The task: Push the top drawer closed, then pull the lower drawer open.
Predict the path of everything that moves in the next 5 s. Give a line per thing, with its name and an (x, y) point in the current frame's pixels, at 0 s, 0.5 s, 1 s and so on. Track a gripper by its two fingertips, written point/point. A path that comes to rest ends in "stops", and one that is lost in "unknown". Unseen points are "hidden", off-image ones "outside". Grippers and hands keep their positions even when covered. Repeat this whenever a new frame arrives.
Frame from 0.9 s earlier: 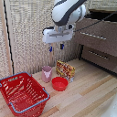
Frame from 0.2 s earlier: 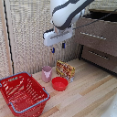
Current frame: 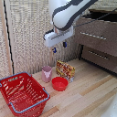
brown fabric top drawer: (98, 34) (98, 34) (98, 34) (98, 34) (98, 34) (98, 34) (98, 34) (98, 34) (98, 34) (101, 33) (107, 31)
gripper: (64, 46)/(56, 51) (66, 44)/(59, 50) (68, 41)/(62, 49) (70, 39)/(65, 48) (72, 37)/(68, 47) (76, 35)/(74, 46) (83, 34)/(81, 45) (90, 31)/(87, 42) (92, 34)/(90, 41) (94, 33)/(94, 35) (102, 30)/(102, 32)

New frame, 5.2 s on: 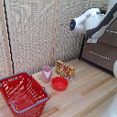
brown fabric top drawer: (110, 30) (112, 29) stops
brown fabric lower drawer: (102, 55) (102, 55) (102, 55) (102, 55) (102, 55) (102, 55) (102, 55) (102, 55) (101, 56) (98, 57) (96, 59)
gripper: (105, 29)/(104, 31) (107, 28)/(106, 30) (104, 27)/(101, 34) (99, 29)/(96, 39) (98, 36)/(95, 46) (99, 44)/(96, 53) (101, 51)/(97, 60) (103, 51)/(99, 59) (100, 54)/(98, 60) (100, 55)/(99, 56) (93, 57)/(92, 59)

